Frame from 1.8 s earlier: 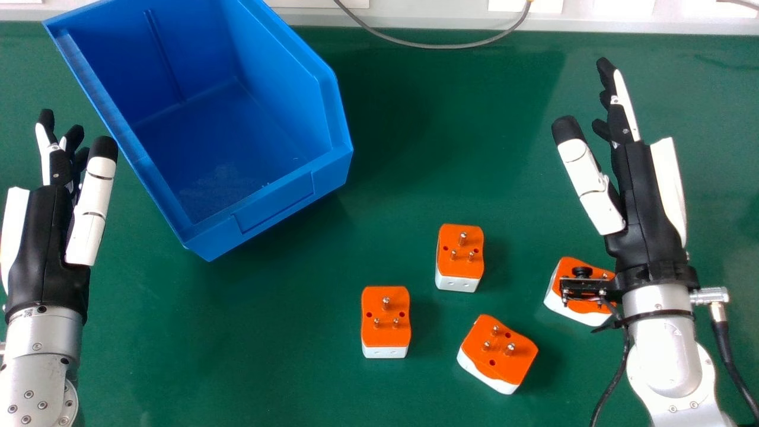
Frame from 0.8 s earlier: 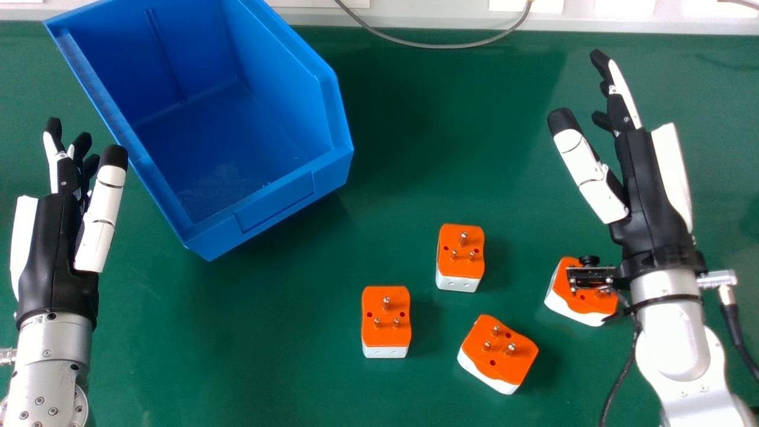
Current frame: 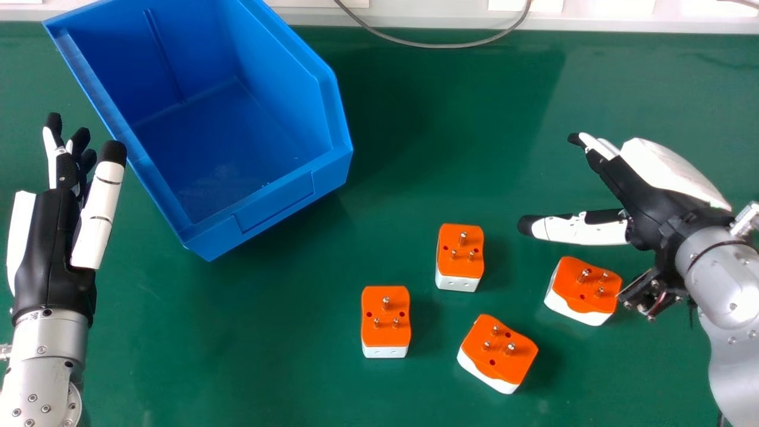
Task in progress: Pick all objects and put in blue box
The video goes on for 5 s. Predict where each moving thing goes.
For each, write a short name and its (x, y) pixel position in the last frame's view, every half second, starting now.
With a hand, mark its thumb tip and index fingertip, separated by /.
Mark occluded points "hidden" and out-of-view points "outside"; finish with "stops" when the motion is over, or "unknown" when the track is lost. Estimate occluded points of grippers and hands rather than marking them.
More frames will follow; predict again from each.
left robot hand: (115, 146)/(84, 132) (108, 148)/(77, 133) (103, 148)/(71, 132) (98, 148)/(67, 135) (93, 147)/(63, 138) (87, 147)/(60, 137) (80, 145)/(58, 128) (79, 143)/(56, 124) stops
right robot hand: (524, 224)/(573, 139) (524, 251)/(549, 139) (543, 281)/(551, 152) (559, 311)/(547, 185) (574, 340)/(543, 218) (588, 357)/(544, 242) (598, 355)/(554, 252) (601, 357)/(560, 264) (569, 346)/(532, 252) (589, 340)/(549, 269) (612, 326)/(566, 280)

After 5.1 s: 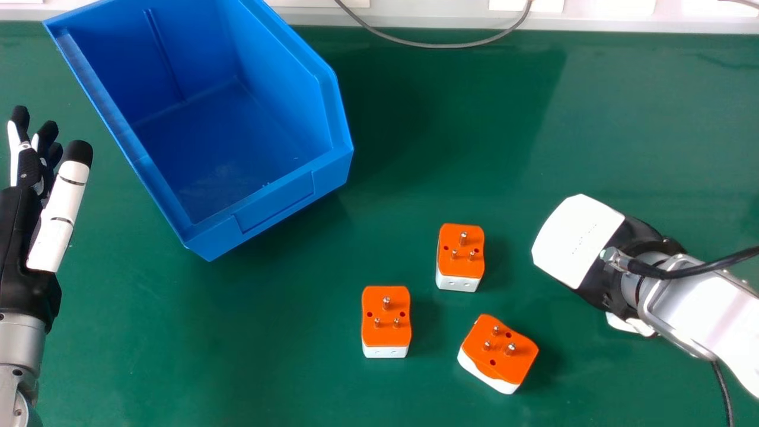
orange and white plug adapter: hidden (611, 295) (608, 294) (592, 287) (579, 274) (560, 225) (461, 189) (362, 152) (275, 116) (228, 78) (226, 70)
left robot hand: (79, 146)/(52, 125) (78, 142)/(52, 123) (77, 142)/(51, 121) (77, 142)/(51, 121) (81, 144)/(52, 121) (78, 144)/(51, 121) (83, 141)/(55, 118) (88, 138)/(59, 115) (88, 133)/(60, 113) (100, 141)/(66, 133) (111, 142)/(70, 127)
right robot hand: (615, 323)/(569, 281) (620, 318)/(567, 278) (618, 317)/(566, 278) (596, 314)/(538, 264) (582, 301)/(531, 253) (562, 256)/(518, 197) (464, 220)/(421, 158) (366, 183)/(323, 119) (281, 148)/(237, 83) (229, 108)/(186, 37) (228, 102)/(190, 30)

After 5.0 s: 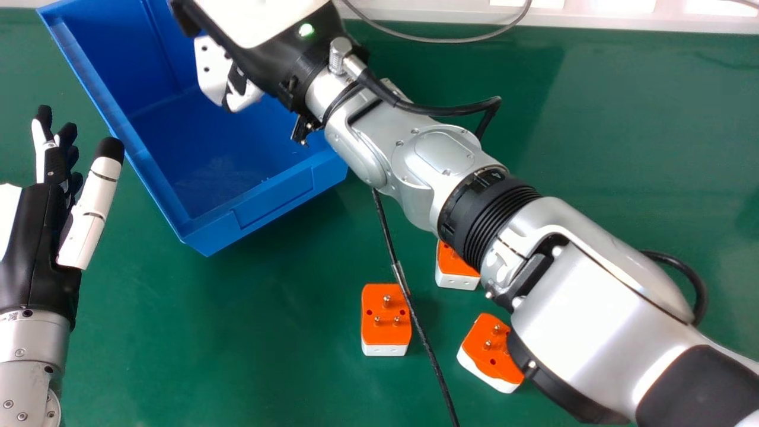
orange and white plug adapter: (226, 70) (213, 125) (154, 113) (154, 113) (155, 118) stops
left robot hand: (111, 142)/(70, 127) (107, 141)/(71, 126) (108, 141)/(72, 126) (107, 144)/(75, 132) (103, 143)/(69, 132) (102, 140)/(72, 130) (97, 144)/(71, 139) (98, 144)/(71, 140) (93, 141)/(65, 140) stops
right robot hand: (228, 102)/(190, 30) (191, 108)/(169, 0) (175, 96)/(169, 0) (183, 78)/(213, 0) (352, 139)/(413, 18) (468, 273)/(491, 106) (485, 387)/(485, 225) (485, 401)/(486, 247) (489, 409)/(497, 270) (492, 412)/(504, 295) (492, 412)/(505, 318)

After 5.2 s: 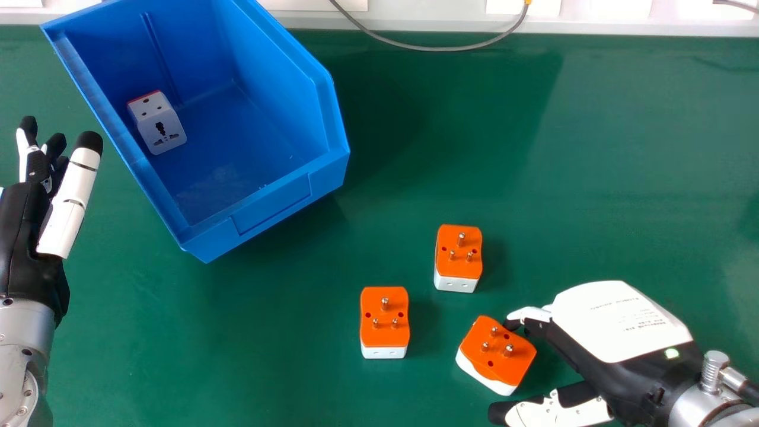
orange and white plug adapter: (496, 356) (496, 356) (496, 356) (494, 357) (493, 360) (508, 380) (528, 402) (530, 390) (514, 320) (515, 310) (527, 326)
left robot hand: (90, 136)/(59, 136) (90, 135)/(60, 133) (90, 134)/(58, 128) (92, 130)/(60, 123) (93, 127)/(61, 118) (93, 124)/(61, 113) (94, 121)/(59, 108) (98, 123)/(63, 111) (103, 133)/(70, 122) stops
right robot hand: (492, 414)/(506, 325) (492, 412)/(508, 326) (483, 391)/(509, 320) (481, 392)/(502, 322) (478, 387)/(498, 326) (500, 397)/(507, 342) (530, 413)/(517, 361) (536, 395)/(524, 341) (521, 319)/(522, 263) (522, 310)/(524, 255) (536, 343)/(530, 288)

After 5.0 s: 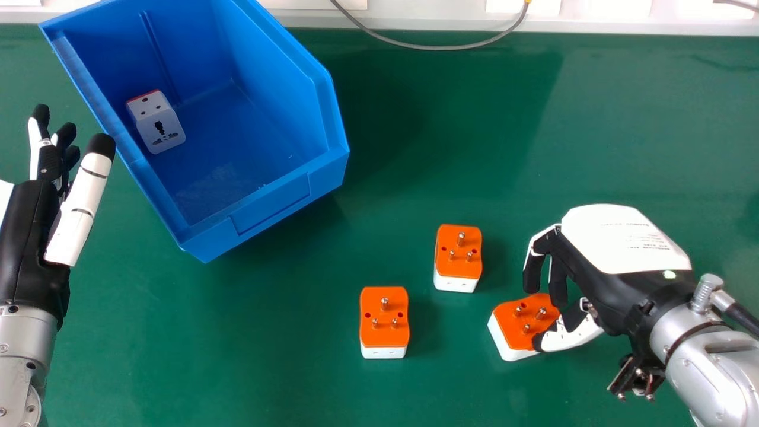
orange and white plug adapter: (527, 326) (527, 326) (527, 326) (527, 326) (527, 326) (527, 326) (530, 336) (533, 345) (528, 344) (538, 344) (586, 364)
left robot hand: (103, 139)/(70, 127) (103, 138)/(69, 126) (103, 138)/(69, 126) (102, 136)/(68, 124) (100, 134)/(67, 123) (98, 132)/(66, 121) (101, 126)/(67, 111) (103, 124)/(68, 106) (102, 126)/(69, 109) (103, 130)/(72, 114) (108, 135)/(76, 119)
right robot hand: (536, 343)/(530, 288) (527, 351)/(521, 243) (518, 358)/(512, 198) (531, 372)/(513, 215) (544, 386)/(513, 232) (556, 400)/(514, 249) (563, 390)/(521, 286) (566, 384)/(531, 312) (558, 377)/(535, 311) (512, 324)/(495, 257) (428, 219)/(410, 146)

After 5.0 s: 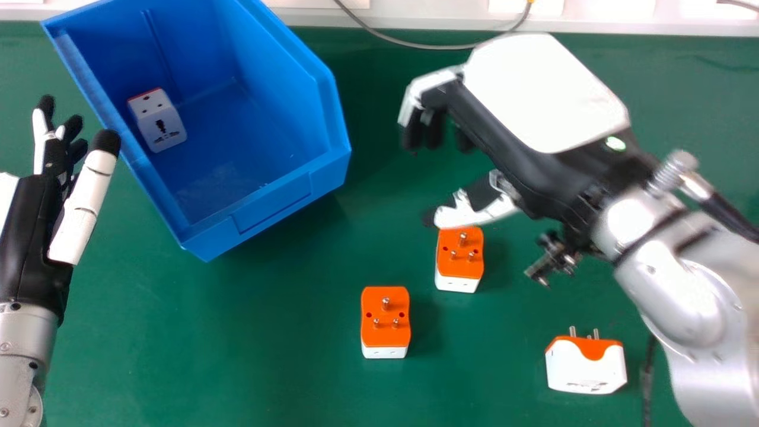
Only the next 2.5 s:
left robot hand: (108, 135)/(76, 119) (112, 181)/(76, 149) (123, 243)/(86, 192) (133, 293)/(96, 229) (121, 287)/(81, 230) (103, 288)/(65, 232)
right robot hand: (428, 219)/(410, 146) (414, 198)/(408, 127) (424, 190)/(446, 110) (446, 186)/(489, 95) (490, 173)/(520, 98) (500, 170)/(518, 104)

